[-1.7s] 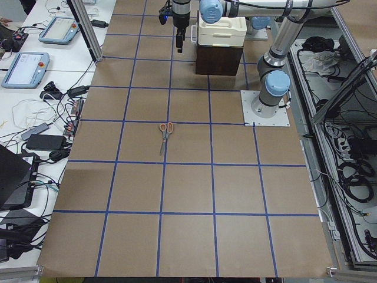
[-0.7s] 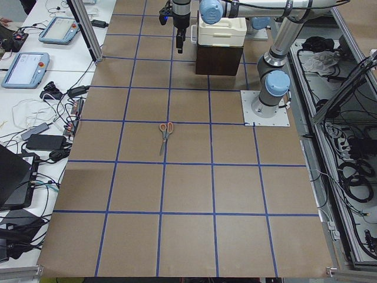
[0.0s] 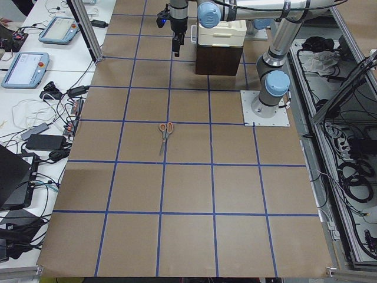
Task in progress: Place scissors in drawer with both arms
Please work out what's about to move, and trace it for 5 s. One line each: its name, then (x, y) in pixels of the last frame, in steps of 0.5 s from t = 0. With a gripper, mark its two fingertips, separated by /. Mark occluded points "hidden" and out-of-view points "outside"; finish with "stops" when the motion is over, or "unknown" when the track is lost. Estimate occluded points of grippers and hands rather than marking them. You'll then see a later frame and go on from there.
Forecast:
wooden drawer with white handle: (210, 39) (210, 39) (210, 39) (210, 39) (210, 39) (210, 39) (210, 39) (206, 39) (200, 39) (194, 39) (189, 39)
robot's left gripper: (178, 56)/(182, 45) (174, 71)/(180, 60) (172, 87)/(181, 76) (163, 102)/(176, 93) (156, 113)/(172, 110) (151, 120)/(168, 121) (156, 132)/(172, 135) (157, 137)/(172, 139) (160, 135)/(174, 137) (164, 136)/(170, 137) (163, 136)/(168, 137)
robot's right gripper: (181, 10)/(179, 2) (184, 20)/(176, 16) (186, 27)/(174, 27) (190, 29)/(178, 32) (193, 32)/(180, 37) (194, 34)/(182, 39) (195, 35)/(183, 40) (191, 38)/(182, 41) (183, 38)/(176, 40) (178, 37)/(171, 39) (173, 38)/(166, 40)

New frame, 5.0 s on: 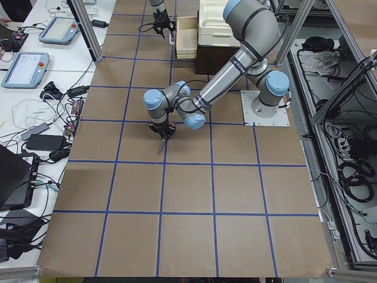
orange-handled scissors: (164, 137) (161, 133) (158, 130) (155, 118) (154, 97) (159, 75) (165, 52) (171, 42) (178, 37) (181, 37) (183, 39)
robot's left gripper: (163, 136)/(168, 137) (161, 134)/(167, 136) (158, 132)/(163, 134) (154, 119)/(159, 121) (153, 98)/(158, 99) (156, 76)/(162, 77) (164, 53)/(169, 54) (171, 40)/(177, 41) (177, 37)/(182, 38) (180, 38)/(185, 38) (182, 40)/(187, 40)
robot's right gripper: (173, 38)/(166, 40) (168, 38)/(161, 39) (165, 36)/(157, 37) (164, 35)/(156, 36) (165, 23)/(151, 23) (175, 4)/(161, 1) outside outside outside stops

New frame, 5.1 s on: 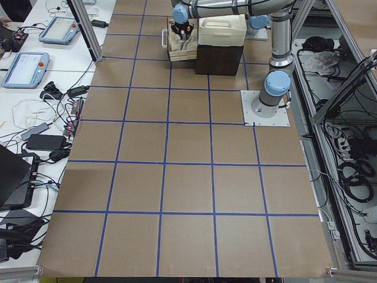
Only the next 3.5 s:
robot's left gripper: (182, 40)/(187, 40) (182, 42)/(187, 41) (183, 42)/(188, 42) (174, 34)/(187, 34) (165, 37)/(178, 35) (159, 40)/(174, 34) (168, 43)/(175, 33) (175, 42)/(179, 31)

